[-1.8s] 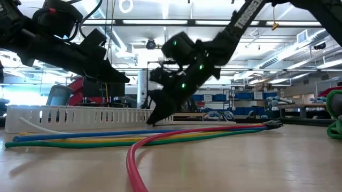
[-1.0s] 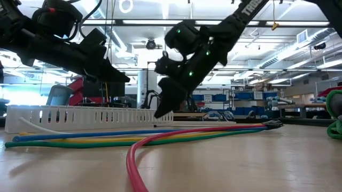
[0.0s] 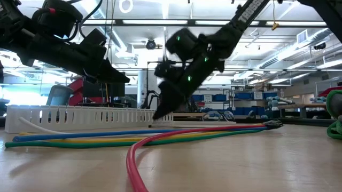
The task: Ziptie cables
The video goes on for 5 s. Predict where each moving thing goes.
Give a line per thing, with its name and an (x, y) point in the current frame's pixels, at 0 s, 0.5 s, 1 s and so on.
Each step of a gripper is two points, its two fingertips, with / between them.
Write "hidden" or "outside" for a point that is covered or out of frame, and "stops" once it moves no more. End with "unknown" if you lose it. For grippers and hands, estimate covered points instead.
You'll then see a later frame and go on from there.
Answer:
robot's left gripper: (130, 81)/(130, 81) (130, 81)/(130, 81) (130, 81)/(130, 81) (130, 81)/(130, 81) (130, 80)/(130, 80) (135, 83)/(135, 82) (161, 93)/(161, 94) (160, 102)/(159, 103) (151, 106)/(150, 105) (150, 124)/(148, 125) (149, 127)/(149, 128)
robot's right gripper: (153, 115)/(153, 115) (155, 110)/(155, 110) (150, 117)/(151, 116) (153, 128)/(153, 128) (149, 103)/(149, 103) (204, 96)/(204, 96) (238, 96)/(238, 96) (230, 95)/(230, 95) (229, 93)/(229, 93) stops

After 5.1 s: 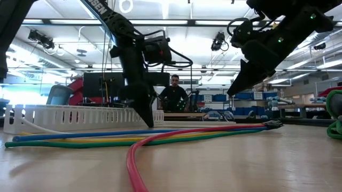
robot's left gripper: (151, 127)/(150, 127) (150, 119)/(150, 119) (150, 118)/(149, 118) (148, 122)/(147, 122) (147, 130)/(146, 130) (149, 127)/(149, 127) (147, 114)/(147, 114) (144, 117)/(144, 117) (137, 120)/(137, 120) (144, 121)/(144, 121) (142, 129)/(142, 129)
robot's right gripper: (228, 92)/(228, 92) (227, 91)/(227, 91) (227, 91)/(227, 91) (227, 91)/(227, 91) (226, 91)/(226, 91) (227, 91)/(227, 91) (233, 102)/(233, 102) (243, 110)/(243, 110) (235, 86)/(235, 86) (235, 104)/(235, 104) (256, 127)/(256, 127)

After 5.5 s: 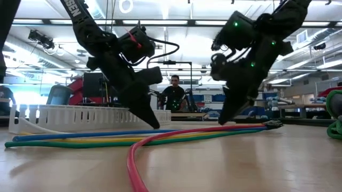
black zip tie: (187, 129) hidden hidden hidden hidden (140, 135) (139, 134) hidden hidden hidden hidden
bundle of coloured cables: (144, 139) (144, 139) (144, 139) (144, 139) (143, 139) (136, 142) stops
robot's left gripper: (157, 131)/(157, 131) (152, 106)/(152, 106) (106, 91)/(106, 91) (46, 106)/(46, 106) (56, 144)/(56, 144) (97, 133)/(97, 133) (110, 130)/(110, 130) (107, 131)/(107, 131) (110, 130)/(110, 130) (111, 129)/(111, 129) (111, 112)/(111, 112)
robot's right gripper: (219, 122)/(219, 122) (209, 117)/(209, 117) (203, 112)/(203, 112) (161, 108)/(161, 108) (139, 141)/(139, 141) (132, 149)/(132, 149) (113, 138)/(113, 138) (110, 133)/(112, 138) (111, 147)/(115, 147) (125, 157)/(125, 157) (136, 140)/(136, 140)

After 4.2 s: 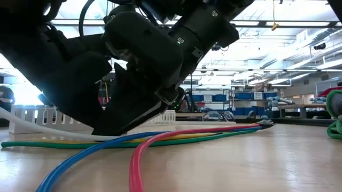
black zip tie: hidden hidden (124, 135) (138, 135) (161, 134) (184, 134) (184, 134) (184, 134) (188, 133) (200, 111) (212, 89)
robot's left gripper: (110, 129)/(110, 129) (111, 129)/(111, 129) (114, 60)/(114, 60) (85, 28)/(85, 28) (79, 47)/(79, 47) (82, 65)/(82, 64) (80, 70)/(80, 70) (75, 74)/(75, 73) (74, 74)/(74, 73) (76, 72)/(76, 72) (78, 72)/(78, 71)
robot's right gripper: (117, 155)/(121, 153) (123, 149)/(123, 149) (139, 140)/(139, 140) (146, 121)/(146, 121) (180, 88)/(180, 88) (183, 79)/(183, 79) (145, 100)/(149, 102) (131, 118)/(138, 118) (145, 128)/(146, 128) (145, 108)/(145, 108) (181, 58)/(181, 58)

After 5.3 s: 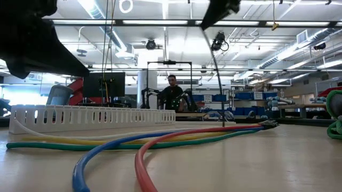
black zip tie: (219, 76) (225, 78) (188, 122) (188, 122) (188, 122) (188, 122) (189, 124) (200, 122) (229, 85) (229, 72) (220, 78)
robot's left gripper: (87, 72)/(87, 71) (132, 65)/(132, 64) (166, 76)/(167, 76) (163, 68)/(163, 68) (164, 68)/(164, 67) (163, 70)/(163, 69) (162, 71)/(162, 70) (162, 71)/(162, 70) (162, 69)/(162, 69) (181, 46)/(182, 44) (188, 46)/(189, 43)
robot's right gripper: (202, 27)/(202, 27) (246, 23)/(246, 23) (225, 50)/(225, 50) (193, 84)/(193, 84) (174, 100)/(175, 102) (166, 109)/(167, 113) (167, 112)/(168, 115) (166, 114)/(166, 115) (191, 69)/(191, 69) (193, 43)/(193, 43) (192, 50)/(192, 50)

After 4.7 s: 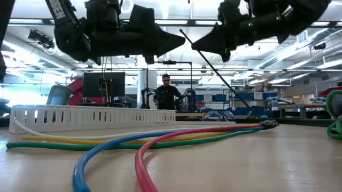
black zip tie: (220, 76) (219, 79) (218, 83) (217, 82) (217, 81) (212, 85) (191, 109) (189, 108) (188, 107) (188, 105) (188, 97)
bundle of coloured cables: (143, 142) (143, 142) (143, 142) (143, 142) (143, 142) (143, 142) (143, 142) (143, 142) (148, 143) (154, 143) (157, 143)
robot's left gripper: (185, 42)/(185, 40) (191, 43)/(191, 41) (191, 41)/(191, 38) (188, 38)/(189, 35) (188, 38)/(188, 38) (187, 56)/(187, 56) (183, 78)/(183, 78) (183, 79)/(183, 79) (184, 78)/(184, 78) (184, 77)/(184, 77) (186, 71)/(186, 71)
robot's right gripper: (192, 45)/(192, 45) (191, 51)/(191, 51) (190, 47)/(190, 47) (190, 46)/(190, 46) (190, 47)/(190, 47) (192, 60)/(193, 62) (204, 84)/(203, 81) (194, 105)/(192, 98) (199, 119)/(193, 110) (202, 124)/(195, 115) (194, 121)/(194, 121)

